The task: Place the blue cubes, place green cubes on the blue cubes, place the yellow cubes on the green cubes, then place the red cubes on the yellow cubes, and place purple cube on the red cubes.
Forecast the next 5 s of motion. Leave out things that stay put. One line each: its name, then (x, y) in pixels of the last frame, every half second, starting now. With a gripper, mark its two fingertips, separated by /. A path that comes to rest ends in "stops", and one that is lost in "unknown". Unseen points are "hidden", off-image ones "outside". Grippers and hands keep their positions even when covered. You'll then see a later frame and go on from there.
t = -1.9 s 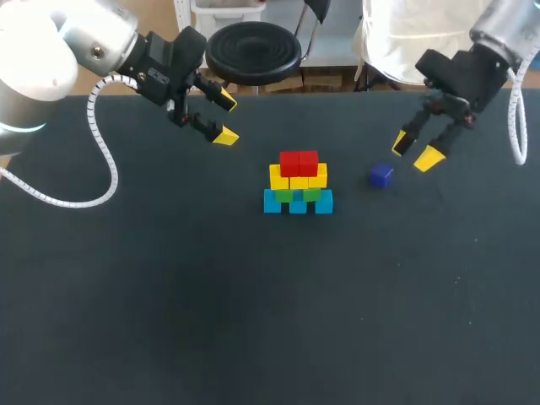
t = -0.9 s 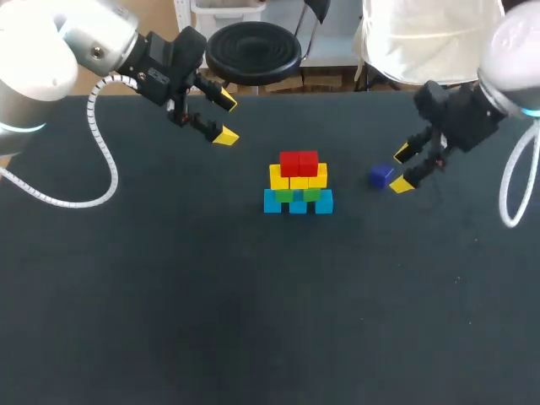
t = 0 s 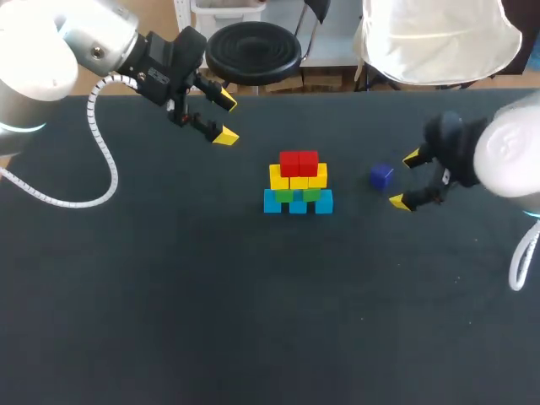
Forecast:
purple cube: (381, 175) (381, 175) (381, 175) (381, 175) (381, 175) (381, 175) (381, 175) (381, 173) (383, 174) (385, 180) (387, 187)
robot's right gripper: (395, 201)/(408, 165) (399, 192)/(404, 157) (395, 198)/(407, 161) (392, 191)/(402, 157) (385, 195)/(395, 164) (380, 186)/(390, 155) (377, 182)/(386, 152) (373, 181)/(381, 153) (374, 178)/(377, 165) (384, 187)/(381, 176) (382, 202)/(379, 190)

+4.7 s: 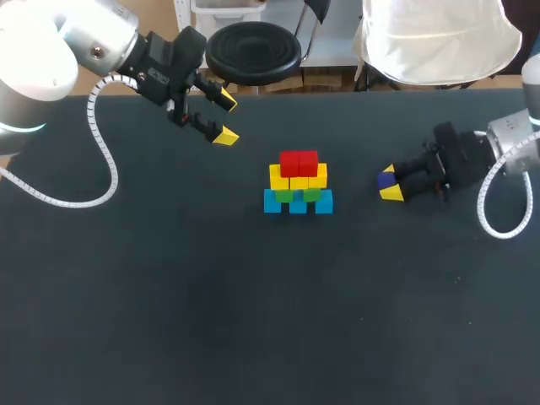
purple cube: (386, 184) (387, 189) (387, 192) (387, 192) (387, 192) (384, 180) (381, 165) (377, 151) (371, 142) (369, 139) (370, 135)
robot's right gripper: (381, 193)/(378, 182) (383, 204)/(378, 185) (392, 203)/(383, 171) (391, 204)/(383, 172) (388, 199)/(384, 181) (386, 190)/(384, 180) (384, 174)/(383, 163) (379, 153)/(377, 141) (368, 141)/(367, 128) stops

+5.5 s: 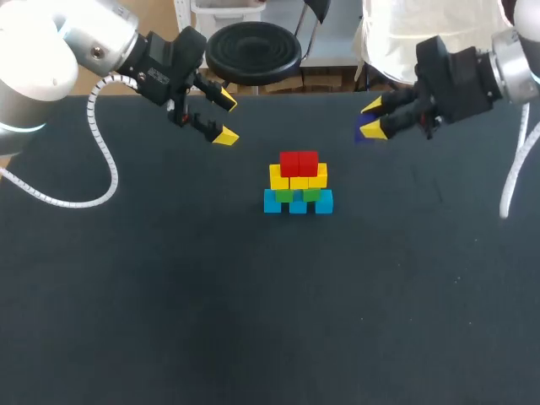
purple cube: (365, 128) (341, 132) (324, 135) (316, 141) (306, 148) (302, 150) stops
robot's right gripper: (363, 131)/(364, 117) (333, 141)/(335, 126) (323, 136)/(323, 122) (310, 147)/(309, 133) (307, 152)/(306, 139) (299, 152)/(299, 140) (303, 156)/(303, 144) (302, 157)/(302, 144) (300, 154)/(300, 142) stops

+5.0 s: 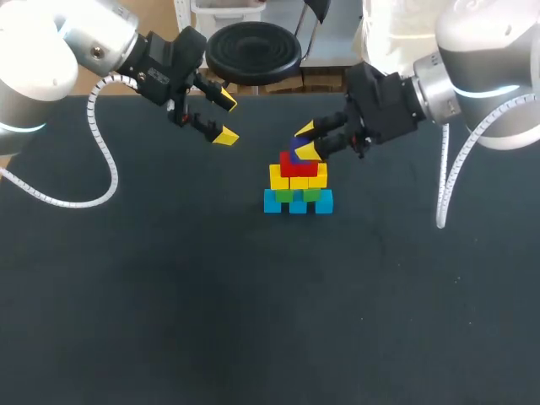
robot's right gripper: (298, 153)/(298, 141) (298, 153)/(298, 141) (299, 160)/(299, 125) (313, 158)/(313, 124) (319, 165)/(319, 159) (310, 172)/(310, 172) (306, 170)/(306, 169) (308, 168)/(308, 168) (309, 168)/(309, 167) (310, 166)/(310, 165) (310, 163)/(310, 163)

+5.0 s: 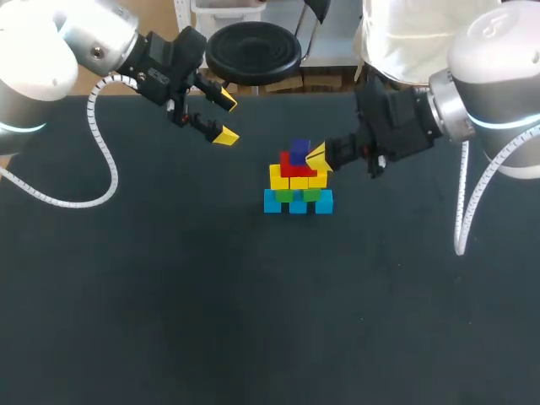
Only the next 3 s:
robot's right gripper: (310, 163)/(310, 163) (309, 160)/(309, 159) (309, 157)/(309, 157) (307, 155)/(307, 155) (319, 154)/(319, 151) (352, 167)/(347, 134) (369, 165)/(358, 126)

